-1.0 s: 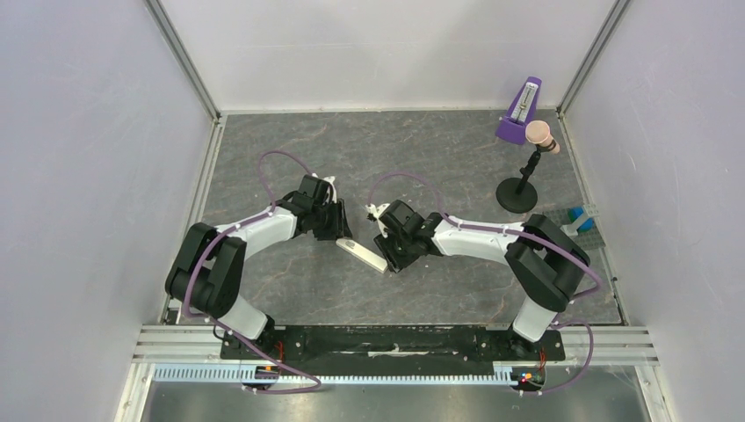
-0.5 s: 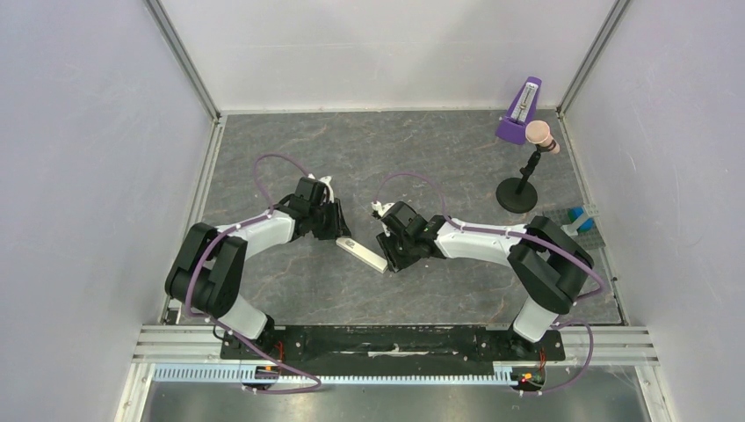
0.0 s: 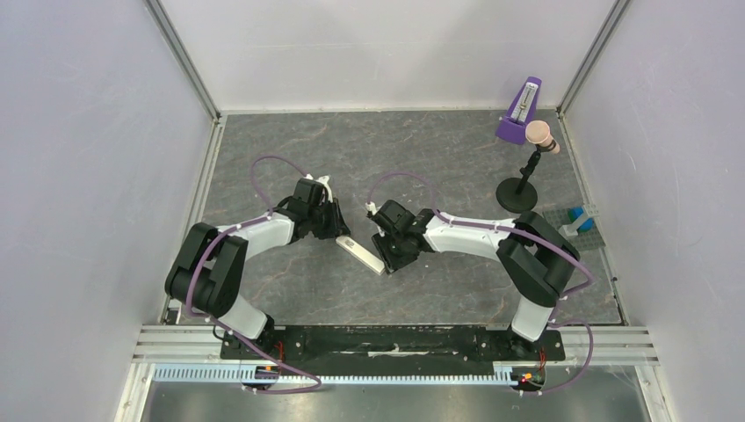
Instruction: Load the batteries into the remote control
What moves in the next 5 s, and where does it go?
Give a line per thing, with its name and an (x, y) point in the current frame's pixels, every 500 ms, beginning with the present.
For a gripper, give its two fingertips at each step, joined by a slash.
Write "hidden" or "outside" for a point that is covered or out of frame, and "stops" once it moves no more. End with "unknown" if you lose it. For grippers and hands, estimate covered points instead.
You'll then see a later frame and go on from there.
white remote control: (361, 255) (358, 255) (359, 255) (359, 254) (350, 236) (327, 193) (327, 186) (328, 190) (321, 223) (316, 254) (318, 258)
robot's left gripper: (345, 234)/(350, 233) (335, 213)/(347, 211) (289, 207)/(310, 199) (279, 219)/(299, 209) (281, 217)/(300, 207) (305, 204)/(323, 198) (320, 184)/(328, 179) (327, 184)/(330, 182) (311, 217)/(317, 214) (312, 248)/(319, 246) (300, 246)/(325, 240)
robot's right gripper: (388, 271)/(396, 266) (379, 261)/(396, 251) (363, 262)/(379, 243) (370, 263)/(376, 254) (362, 250)/(369, 246) (336, 207)/(339, 208) (337, 201)/(336, 204) (337, 204)/(338, 209) (368, 217)/(390, 219) (409, 224)/(436, 226) (431, 224)/(464, 229)

